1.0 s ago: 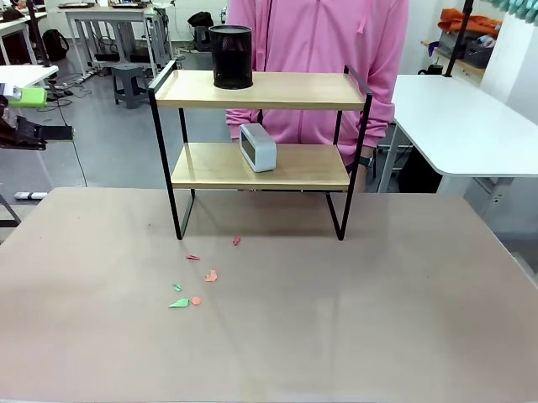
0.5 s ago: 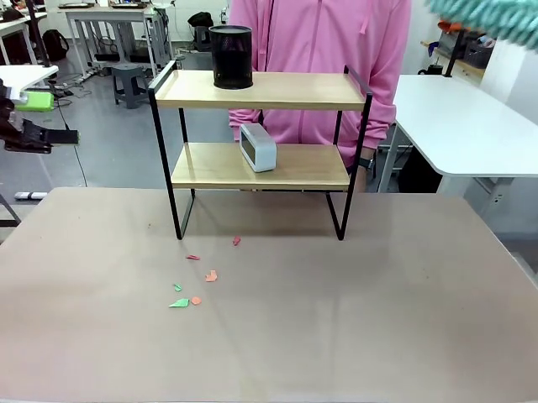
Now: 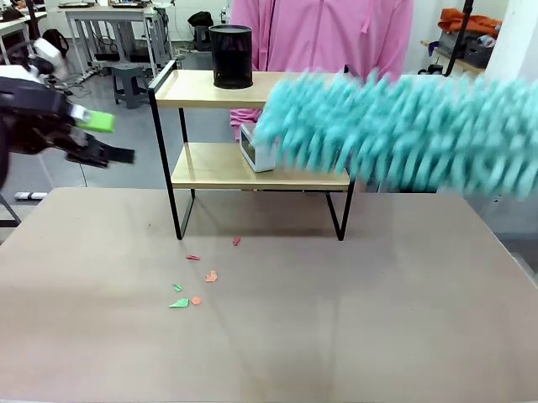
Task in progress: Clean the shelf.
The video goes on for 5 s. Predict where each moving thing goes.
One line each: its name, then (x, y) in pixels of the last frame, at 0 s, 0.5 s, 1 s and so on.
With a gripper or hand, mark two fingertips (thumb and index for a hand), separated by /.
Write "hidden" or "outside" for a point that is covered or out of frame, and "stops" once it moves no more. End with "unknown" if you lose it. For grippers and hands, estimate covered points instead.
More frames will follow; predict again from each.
turquoise microfiber duster: (429, 134) (397, 245) (375, 260) (354, 251) (346, 246) (345, 246) (345, 245) (345, 246) (344, 248) (343, 255) (324, 240)
robot's left gripper: (116, 128)/(136, 156) (169, 159)/(190, 189) (180, 171)/(204, 203) (202, 205)/(228, 238) (218, 241)/(246, 274) (209, 246)/(240, 279) (216, 260)/(238, 282) (227, 273)/(234, 280) (227, 276)/(232, 281) (224, 280)/(229, 285) (218, 270)/(223, 275)
robot's right gripper: outside outside outside (527, 249)/(531, 243) (497, 241)/(500, 235) (492, 245)/(495, 239) (489, 242)/(492, 236) (489, 241)/(492, 235) (483, 245)/(489, 232) (473, 231)/(485, 200) (453, 168)/(455, 118)

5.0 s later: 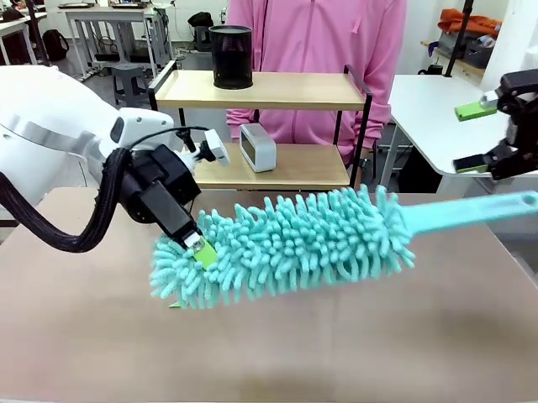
turquoise microfiber duster: (324, 240) (229, 174) (95, 73) (25, 62) (36, 138) (40, 143) (40, 143) (40, 141) (49, 127) (96, 77) (155, 65)
hand on the left: (247, 179)/(245, 189) (246, 179)/(244, 189) (245, 179)/(242, 189) (243, 178)/(240, 190) (213, 165)/(211, 179) (100, 114)/(102, 133) (74, 103)/(71, 108) (73, 100)/(71, 105) (85, 96)/(82, 101) (135, 83)/(135, 93) (177, 93)/(186, 103)
hand on the right: (346, 189)/(350, 201) (344, 189)/(348, 201) (342, 189)/(346, 201) (341, 189)/(345, 201) (340, 189)/(344, 200) (338, 187)/(342, 198) (336, 184)/(339, 195) (335, 183)/(339, 195) (335, 183)/(339, 195) (335, 183)/(338, 195) outside
robot's left gripper: (218, 270)/(223, 275) (160, 206)/(165, 212) (22, 110)/(36, 116) outside (29, 153)/(31, 161) (26, 152)/(28, 160) (27, 152)/(28, 160) (21, 142)/(27, 169) (9, 128)/(19, 174) (20, 118)/(36, 167) (85, 130)/(94, 177)
robot's right gripper: (453, 168)/(455, 118) (481, 173)/(481, 124) (469, 173)/(469, 124) (470, 173)/(469, 124) (470, 173)/(469, 124) (470, 173)/(469, 124) (470, 173)/(469, 124) (470, 173)/(469, 124) (470, 173)/(469, 124) (470, 173)/(469, 124) (425, 199)/(439, 145)

